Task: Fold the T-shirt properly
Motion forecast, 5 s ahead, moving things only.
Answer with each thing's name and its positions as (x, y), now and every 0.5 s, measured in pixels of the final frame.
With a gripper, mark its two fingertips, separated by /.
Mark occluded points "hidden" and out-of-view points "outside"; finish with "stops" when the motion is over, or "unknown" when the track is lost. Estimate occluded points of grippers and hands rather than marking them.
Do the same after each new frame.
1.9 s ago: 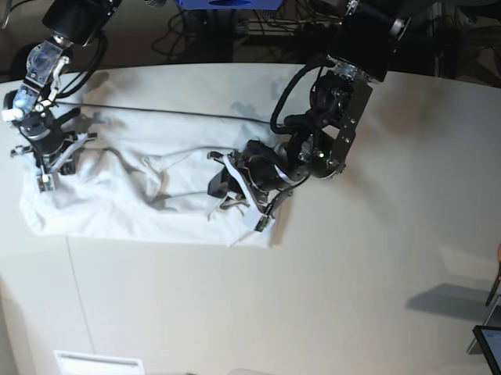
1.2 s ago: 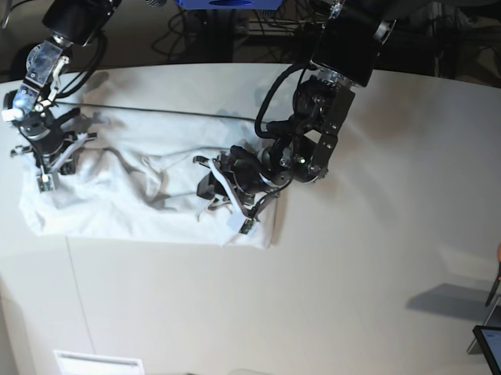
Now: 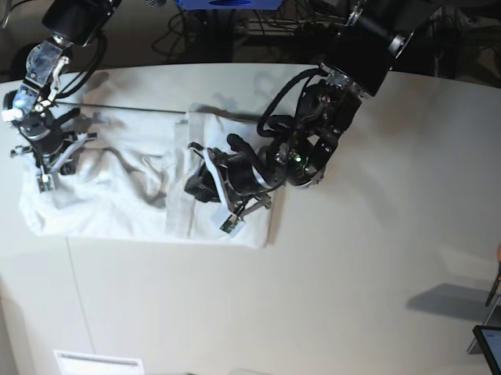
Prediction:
white T-shirt: (153, 177) (154, 173) (164, 169) (174, 165) (179, 163) (179, 163) (179, 163) (179, 163) (179, 163) (172, 163) (171, 162)
robot's left gripper: (195, 186)/(187, 179) (220, 184)/(220, 184) (233, 171)/(233, 171) (253, 161)/(253, 161) (323, 176)/(323, 176) (364, 143)/(364, 143) (349, 145)/(349, 145) (316, 150)/(316, 150) (309, 152)/(309, 152) (285, 154)/(285, 154) (285, 153)/(285, 153)
robot's right gripper: (75, 168)/(72, 169) (67, 174)/(54, 177) (46, 184)/(33, 186) (36, 175)/(24, 175) (48, 178)/(24, 176) (48, 179)/(27, 175) (56, 177)/(43, 169) (67, 168)/(51, 163) (91, 174)/(76, 170) (90, 167)/(82, 165) (85, 163)/(83, 163)

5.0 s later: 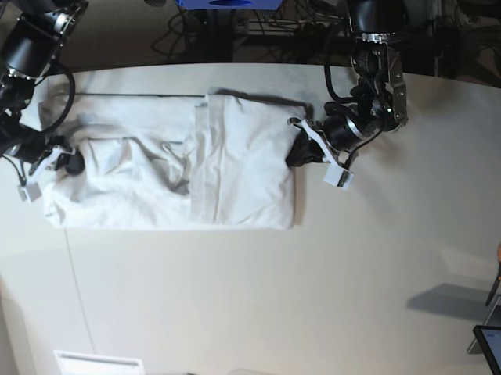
white T-shirt: (171, 162) (162, 166) (170, 174) (180, 178) (186, 180) (191, 180) (195, 180) (196, 181) (197, 182) (192, 180) (192, 180)
robot's left gripper: (285, 153)/(285, 153) (270, 152)/(270, 152) (258, 161)/(258, 160) (238, 159)/(238, 159) (234, 164)/(233, 164) (232, 166)/(232, 165) (233, 166)/(233, 166) (235, 166)/(234, 166) (234, 166)/(234, 166) (233, 166)/(233, 166) (247, 165)/(247, 165)
robot's right gripper: (85, 163)/(83, 163) (79, 187)/(77, 188) (101, 195)/(99, 196) (146, 197)/(143, 198) (173, 197)/(171, 198) (186, 189)/(183, 191) (213, 179)/(211, 180) (218, 190)/(215, 191) (232, 190)/(228, 193) (264, 173)/(240, 192) (230, 215)/(198, 226)

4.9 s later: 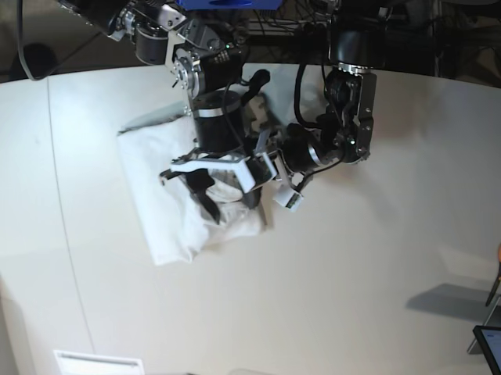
white T-shirt: (192, 180) (192, 180) (192, 180) (192, 181) (192, 183) (194, 184) (196, 184) (196, 184) (196, 184) (197, 185) (205, 193)
robot's left gripper: (243, 165)/(243, 165) (280, 158)/(280, 158) (330, 153)/(330, 153) (330, 151)/(330, 151) (333, 152)/(333, 152) (333, 154)/(333, 154) (331, 154)/(331, 154) (284, 155)/(284, 154) (194, 157)/(194, 156) (215, 127)/(215, 127) (239, 147)/(238, 147)
robot's right gripper: (250, 202)/(218, 216) (185, 220)/(181, 221) (167, 198)/(164, 198) (198, 189)/(196, 190) (224, 208)/(223, 209) (246, 224)/(244, 225) (233, 238)/(232, 239) (162, 188)/(160, 189) (163, 160)/(162, 160) (165, 157)/(164, 157) (109, 177)/(107, 177)

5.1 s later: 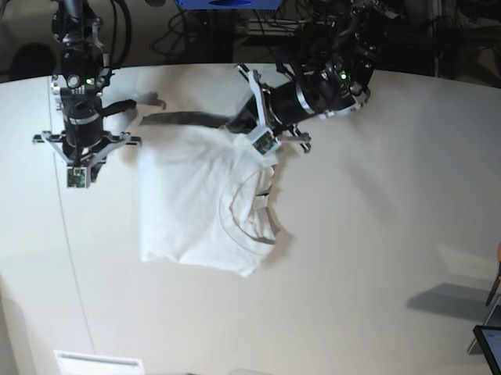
white T-shirt: (207, 195) (207, 195) (207, 195) (208, 198) (201, 202) (181, 206) (165, 209) stops
robot's left gripper: (234, 124)/(234, 124) (234, 99)/(234, 99) (244, 138)/(244, 138) (248, 144)/(248, 144) (275, 187)/(275, 187) (272, 244)/(272, 244) (214, 248)/(214, 248) (216, 276)/(216, 276) (209, 230)/(209, 230) (203, 179)/(203, 179) (215, 171)/(215, 171)
robot's right gripper: (100, 177)/(98, 177) (100, 173)/(98, 173) (101, 168)/(99, 168) (102, 166)/(100, 166) (102, 166)/(100, 166) (102, 167)/(101, 167) (101, 168)/(100, 168) (61, 192)/(59, 191) (102, 194)/(100, 194) (122, 183)/(121, 183) (125, 157)/(124, 157)

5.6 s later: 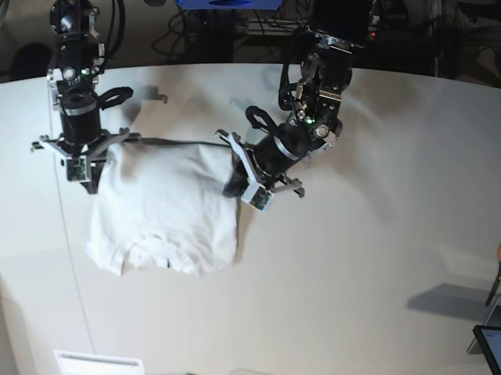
white T-shirt: (164, 207) (165, 206) (166, 207) (167, 207) (167, 207) (167, 207) (167, 207) (168, 207) (175, 208) (192, 207) (201, 205)
robot's left gripper: (228, 189)/(227, 189) (195, 215)/(195, 215) (206, 203)/(206, 203) (225, 220)/(225, 219) (201, 245)/(201, 245) (204, 234)/(204, 234) (227, 263)/(226, 263) (228, 214)/(227, 213) (297, 211)/(296, 211) (341, 202)/(341, 202) (343, 202)/(342, 202)
robot's right gripper: (102, 189)/(100, 190) (122, 210)/(120, 211) (125, 186)/(123, 186) (126, 205)/(125, 206) (122, 245)/(120, 245) (124, 227)/(123, 227) (108, 246)/(106, 246) (120, 222)/(119, 223) (131, 199)/(130, 200) (161, 196)/(160, 197) (170, 193)/(168, 193)

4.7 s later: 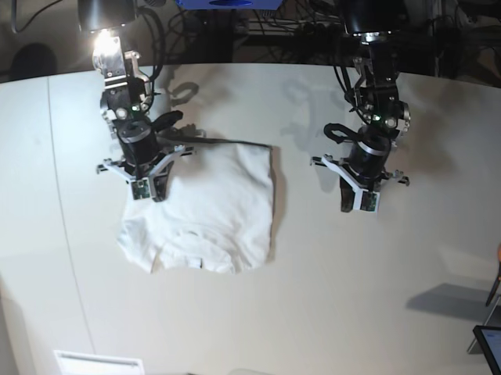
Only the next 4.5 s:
robot's left gripper: (343, 203)/(343, 203) (343, 202)/(342, 202) (343, 203)/(343, 203) (339, 202)/(338, 202) (331, 150)/(330, 149) (319, 95)/(318, 95) (286, 22)/(286, 21) (254, 3)/(254, 3) (267, 31)/(266, 31) (267, 43)/(267, 43)
robot's right gripper: (169, 193)/(167, 194) (170, 193)/(168, 193) (170, 192)/(169, 192) (156, 207)/(154, 208) (133, 143)/(132, 143) (132, 78)/(131, 78) outside outside (148, 32)/(147, 32) (143, 51)/(142, 51)

